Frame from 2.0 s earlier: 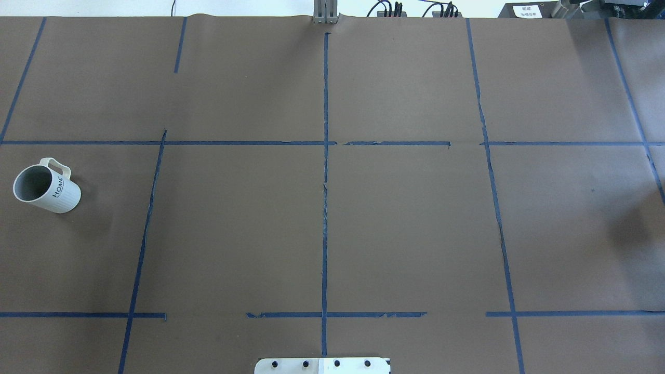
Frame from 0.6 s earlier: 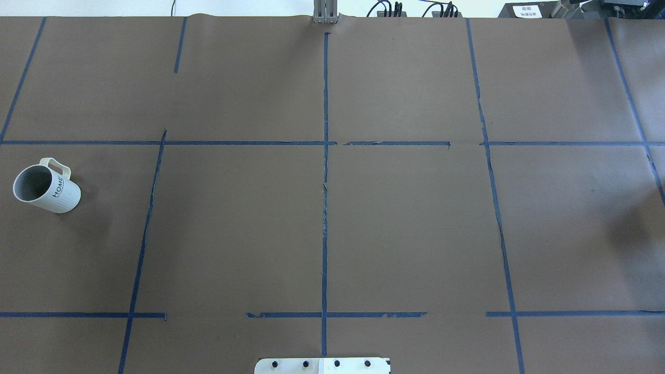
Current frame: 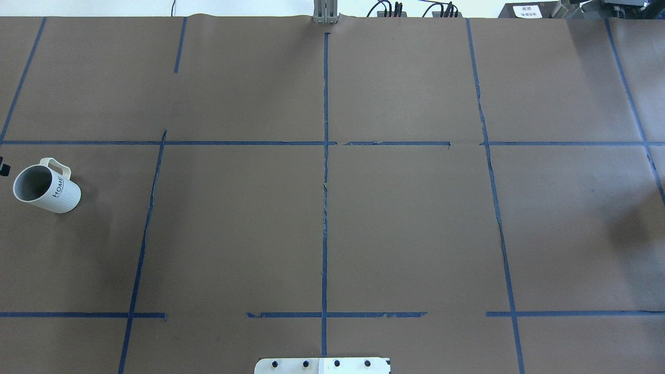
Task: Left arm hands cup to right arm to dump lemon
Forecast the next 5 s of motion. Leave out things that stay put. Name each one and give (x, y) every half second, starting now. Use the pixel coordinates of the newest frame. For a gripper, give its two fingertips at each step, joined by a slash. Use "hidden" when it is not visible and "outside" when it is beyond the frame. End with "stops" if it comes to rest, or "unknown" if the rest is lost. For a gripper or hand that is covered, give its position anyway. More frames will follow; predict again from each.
white mug: (48, 187) (48, 187) (48, 187) (49, 181) (54, 151) (91, 116) (160, 112) (227, 116) (246, 117) (283, 122) (311, 135)
robot's left gripper: outside/(0, 170) outside/(26, 184) (4, 184)/(30, 184) (17, 183)/(19, 183) (13, 154)/(15, 154) (55, 111)/(57, 111) (146, 112)/(147, 111) (201, 115)/(203, 114) (232, 119)/(234, 119) (258, 124)/(259, 123) (288, 140)/(290, 139)
robot's right gripper: outside outside outside outside outside outside (575, 124)/(597, 97) (464, 126)/(483, 96) (367, 150)/(390, 118) (326, 164)/(353, 132) (322, 167)/(350, 135)

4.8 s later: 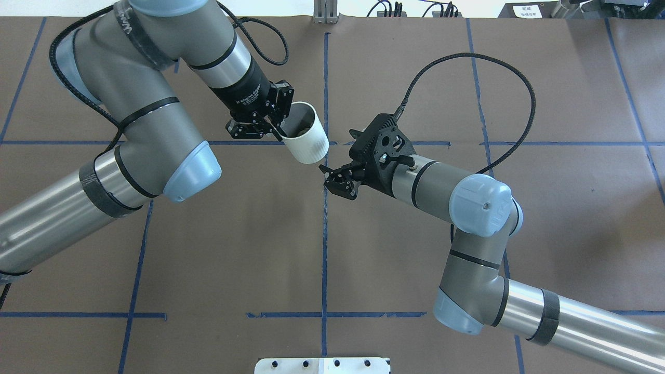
white mug: (303, 133) (325, 139) (331, 141) (334, 142) (337, 142) (336, 142) (346, 136) (380, 121) (414, 106) (499, 113) (593, 134)
lemon: hidden hidden hidden hidden hidden hidden (339, 144) hidden hidden hidden (600, 139)
robot's left gripper: (279, 136)/(280, 135) (302, 147)/(304, 145) (309, 151)/(311, 150) (313, 153)/(314, 152) (315, 152)/(316, 151) (312, 152)/(320, 144) (271, 138)/(304, 108) (203, 155)/(242, 138) (151, 153)/(189, 155) (114, 145)/(154, 151) (112, 144)/(154, 144)
robot's right gripper: (323, 167)/(350, 135) (322, 168)/(350, 135) (323, 167)/(351, 135) (324, 168)/(351, 136) (324, 168)/(351, 136) (325, 164)/(350, 136) (328, 165)/(352, 136) (338, 151)/(363, 124) (387, 128)/(416, 107) (477, 126)/(510, 106) (566, 156)/(599, 137)

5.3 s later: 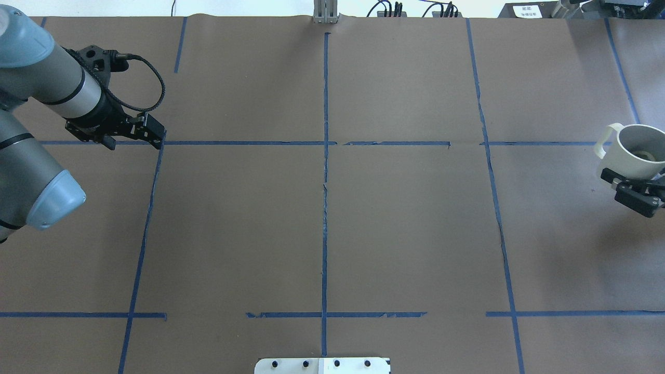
white mug: (635, 153) (659, 170) hidden hidden hidden hidden hidden hidden hidden hidden hidden
robot's left gripper: (116, 146)/(158, 146) (125, 154)/(167, 153) (129, 154)/(171, 153) (131, 153)/(173, 152) (133, 151)/(175, 150) (134, 151)/(176, 150) stops
robot's right gripper: (609, 171)/(640, 154) outside outside outside outside outside outside outside outside outside outside

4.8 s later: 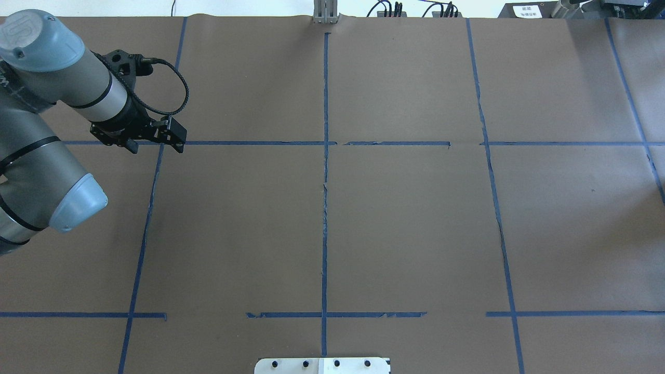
white mug: hidden hidden hidden (640, 87) (532, 84) (410, 102) (356, 118) (327, 133) (316, 142) (312, 141) (308, 140)
robot's left gripper: (138, 150)/(180, 149) (139, 151)/(180, 150) (140, 152)/(181, 152) (140, 152)/(182, 152) (144, 150)/(186, 150) (152, 148)/(194, 145) (177, 146)/(219, 135) (213, 140)/(256, 121) (248, 133)/(290, 112) (262, 146)/(301, 127) (270, 152)/(301, 137)
robot's right gripper: outside outside outside (608, 95)/(631, 95) (508, 106)/(535, 89) (393, 122)/(424, 103) (330, 141)/(363, 122) (316, 156)/(348, 137) (309, 163)/(339, 141) (302, 162)/(332, 140) (298, 160)/(329, 139)

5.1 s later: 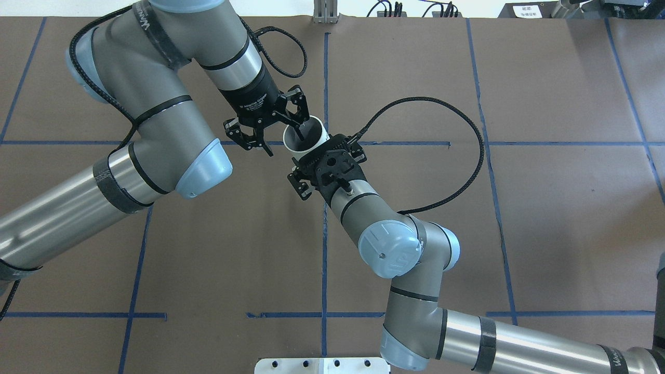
white mug: (308, 139) (305, 138) (303, 137) (305, 139) (307, 140) (308, 142) (307, 143) (291, 124) (240, 104) (158, 94) (98, 125)
robot's left gripper: (272, 152)/(301, 138) (275, 153)/(301, 140) (280, 153)/(298, 144) (279, 153)/(297, 144) (288, 150)/(290, 149) (288, 150)/(290, 149) (286, 151)/(287, 150) (271, 131)/(272, 130) (215, 105)/(216, 104) (134, 91)/(136, 91) (52, 126)/(54, 126)
robot's right gripper: (297, 159)/(329, 139) (293, 157)/(325, 138) (292, 157)/(325, 138) (295, 159)/(328, 140) (295, 161)/(328, 142) (294, 165)/(330, 143) (294, 165)/(330, 143) (294, 166)/(330, 145) (298, 161)/(333, 139) (340, 131)/(373, 110) (420, 98)/(454, 84)

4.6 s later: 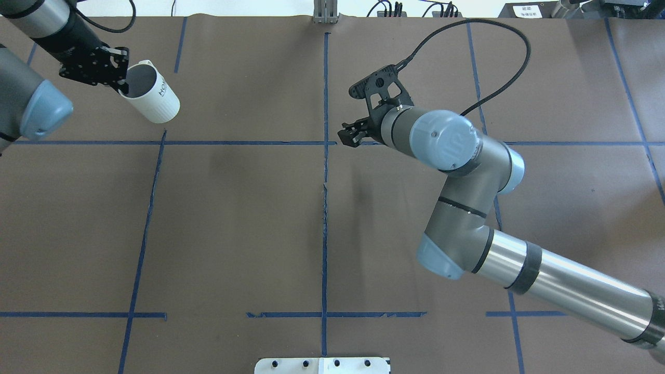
white mug: (150, 92) (92, 128) (49, 158) (42, 171) (52, 184) (59, 192) stops
robot's left gripper: (126, 93)/(128, 92) (46, 130)/(48, 130) (17, 157)/(18, 157) (10, 168)/(12, 168) (27, 185)/(28, 185) (32, 192)/(34, 192) outside/(27, 191) outside outside outside outside
robot's right gripper: (347, 127)/(380, 107) (428, 96)/(463, 82) (488, 82)/(525, 69) (545, 72)/(583, 59) (592, 86)/(629, 75) (617, 101)/(654, 89) (656, 115)/outside outside outside outside outside

